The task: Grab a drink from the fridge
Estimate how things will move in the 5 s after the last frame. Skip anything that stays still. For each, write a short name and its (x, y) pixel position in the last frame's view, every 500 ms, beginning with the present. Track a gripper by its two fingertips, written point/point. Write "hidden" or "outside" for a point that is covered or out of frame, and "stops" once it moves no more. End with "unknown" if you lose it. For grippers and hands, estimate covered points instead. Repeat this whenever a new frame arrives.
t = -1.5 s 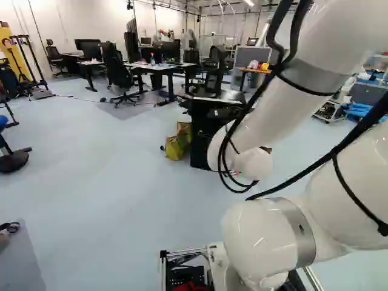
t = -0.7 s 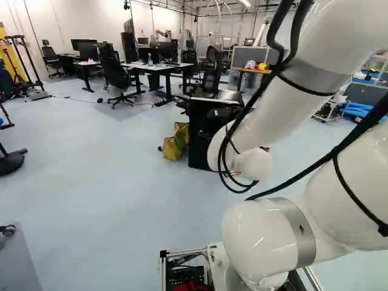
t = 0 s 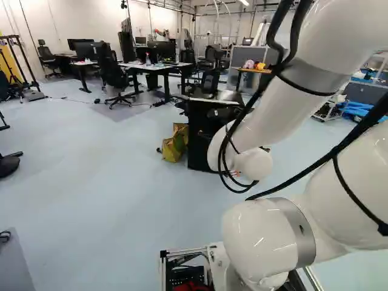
black mini fridge door: (212, 138) (212, 140) (212, 142) (212, 144) (212, 147) (213, 149) (213, 152) (214, 155) (215, 157) (219, 159) (219, 159)

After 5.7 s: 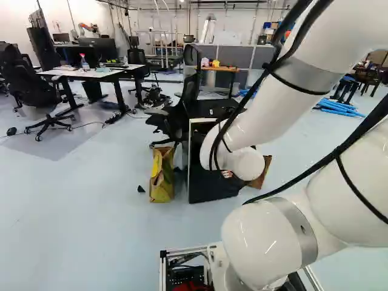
robot's right gripper: (196, 132)/(222, 132) (193, 132)/(220, 134) (195, 132)/(222, 138) (196, 138)/(222, 146) (190, 139)/(217, 146) (184, 138)/(210, 142) (178, 136)/(203, 139) (175, 133)/(199, 136) (179, 129)/(202, 134) (180, 128)/(202, 133) (184, 126)/(205, 133)

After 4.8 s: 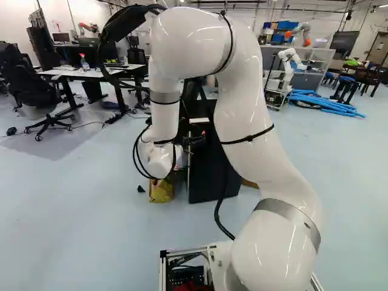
black mini fridge door: (219, 159) (219, 159) (219, 159) (219, 159) (219, 159) (219, 159) (221, 164) (223, 169) (225, 172) (226, 174) (230, 177)
robot's right gripper: (182, 127)/(204, 133) (187, 126)/(209, 133) (190, 125)/(211, 133) (190, 124)/(210, 132) (191, 124)/(211, 132) (194, 125)/(215, 133) (196, 129)/(218, 138) (199, 136)/(223, 143) (205, 141)/(230, 148) (210, 142)/(235, 151) (217, 147)/(245, 156)

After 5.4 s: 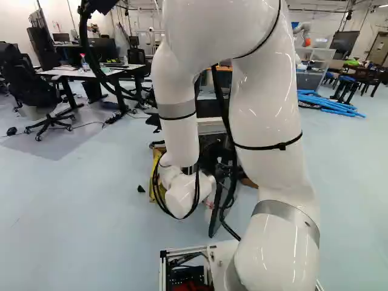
black mini fridge door: (233, 180) (241, 183) (249, 186) (258, 187) (262, 187) (266, 186) (271, 185) (275, 183) (281, 180) (283, 177) (285, 175)
robot's right gripper: (227, 151)/(256, 161) (242, 157)/(273, 169) (258, 160)/(290, 178) (270, 162)/(296, 187) (278, 166)/(297, 195) (285, 163)/(296, 192) (291, 159)/(295, 187) (296, 156)/(295, 182) (299, 151)/(296, 175) (300, 145)/(297, 168) (300, 141)/(298, 163)

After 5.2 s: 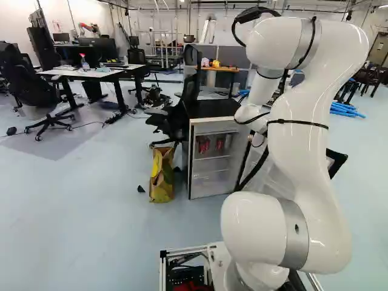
robot's right gripper: (298, 140)/(299, 162) (289, 133)/(299, 155) (277, 128)/(294, 148) (265, 123)/(286, 139) (252, 117)/(275, 129) (239, 116)/(262, 124) (226, 124)/(249, 128) (215, 136)/(238, 137) (205, 146)/(226, 144) (204, 152)/(225, 149) (204, 154)/(224, 152)

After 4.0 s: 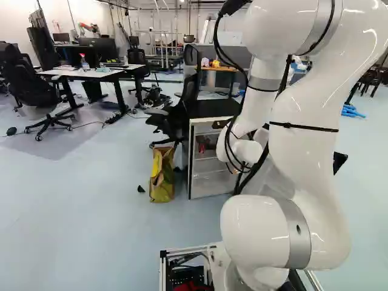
robot's right gripper: (205, 146)/(226, 144) (204, 152)/(225, 149) (204, 154)/(224, 152) (205, 156)/(223, 154) (204, 157)/(222, 155) (201, 157)/(218, 154) (198, 156)/(214, 153) (199, 156)/(214, 152) (198, 153)/(214, 150) (199, 153)/(212, 150) (200, 152)/(210, 150)

